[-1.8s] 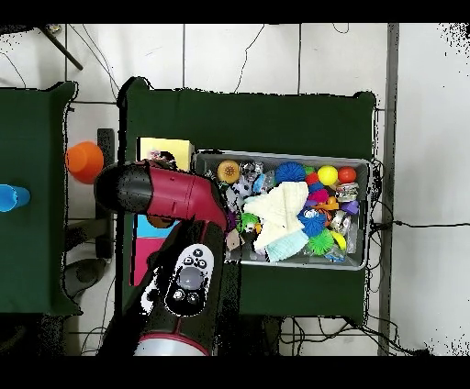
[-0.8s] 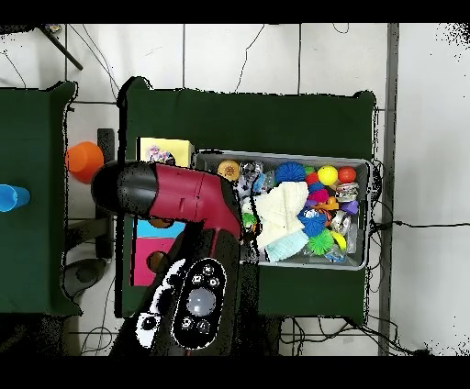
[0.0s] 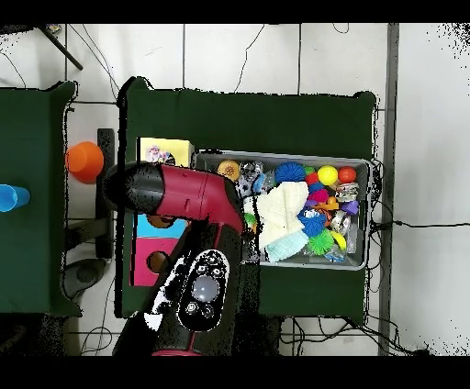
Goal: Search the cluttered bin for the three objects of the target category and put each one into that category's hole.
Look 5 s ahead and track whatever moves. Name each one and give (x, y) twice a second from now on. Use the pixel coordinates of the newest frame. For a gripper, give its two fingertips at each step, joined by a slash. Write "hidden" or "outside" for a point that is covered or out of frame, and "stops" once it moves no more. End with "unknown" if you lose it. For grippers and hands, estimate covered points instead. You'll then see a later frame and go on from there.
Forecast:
gripper: (185, 178)/(185, 178) (186, 180)/(186, 180) (183, 180)/(183, 180) (179, 180)/(179, 180) (172, 181)/(172, 181) (166, 182)/(166, 182) (164, 181)/(164, 181) (164, 179)/(164, 179) stops

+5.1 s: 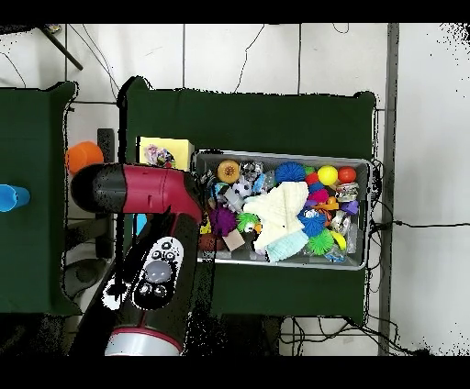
gripper: (163, 176)/(163, 176) (163, 174)/(163, 174) (163, 174)/(163, 174) (164, 172)/(164, 172) (171, 168)/(171, 168) (169, 167)/(169, 167) (167, 168)/(167, 168) (166, 170)/(166, 170) (168, 166)/(168, 166) (165, 154)/(165, 154) (161, 142)/(161, 142)

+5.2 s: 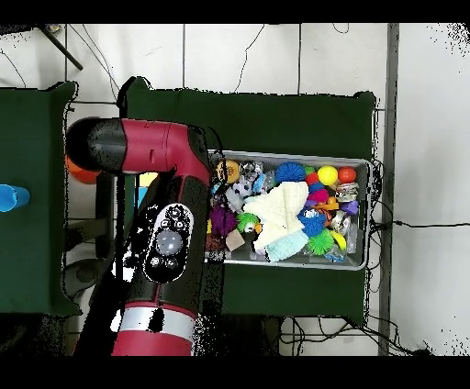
gripper: (161, 141)/(161, 141) (161, 141)/(161, 141) (165, 147)/(165, 147) (176, 165)/(176, 165) (179, 167)/(179, 167) (179, 167)/(179, 167) (181, 169)/(181, 169) (189, 161)/(189, 161) (186, 160)/(186, 160) (181, 164)/(181, 164) (180, 166)/(180, 166)

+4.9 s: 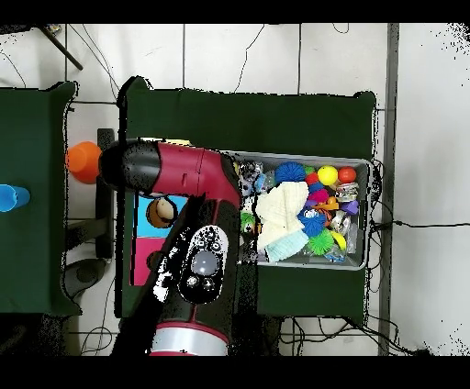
gripper: (180, 166)/(180, 166) (183, 163)/(183, 163) (183, 161)/(183, 161) (182, 160)/(182, 160) (180, 160)/(180, 160) (179, 159)/(179, 159) (175, 159)/(175, 159) (169, 160)/(169, 160) (169, 162)/(169, 162) (169, 168)/(169, 168) (172, 165)/(172, 165)

